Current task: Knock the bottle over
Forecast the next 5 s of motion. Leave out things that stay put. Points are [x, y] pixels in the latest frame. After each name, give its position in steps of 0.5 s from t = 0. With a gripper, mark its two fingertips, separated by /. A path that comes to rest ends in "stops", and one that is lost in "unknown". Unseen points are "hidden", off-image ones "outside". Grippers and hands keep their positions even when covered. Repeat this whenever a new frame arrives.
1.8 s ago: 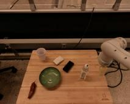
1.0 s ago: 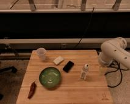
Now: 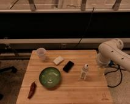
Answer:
robot's right gripper: [98, 76]/[95, 62] [97, 76]/[93, 62] [96, 76]/[92, 62] [95, 76]/[91, 62] [94, 76]/[90, 62] [93, 76]/[89, 62] [93, 76]/[88, 62] [91, 74]/[87, 64] [90, 75]/[86, 63] [90, 75]/[85, 64] [87, 72]/[84, 67]

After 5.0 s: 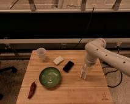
robot's right gripper: [87, 72]/[84, 67] [84, 70]/[84, 69] [83, 70]/[83, 69] [83, 70]/[82, 69] [82, 70]/[82, 69] stops

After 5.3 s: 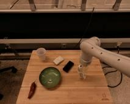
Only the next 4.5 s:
clear plastic bottle: [82, 72] [82, 72] [82, 72] [82, 72] [82, 72] [81, 72] [81, 72] [77, 77] hidden hidden

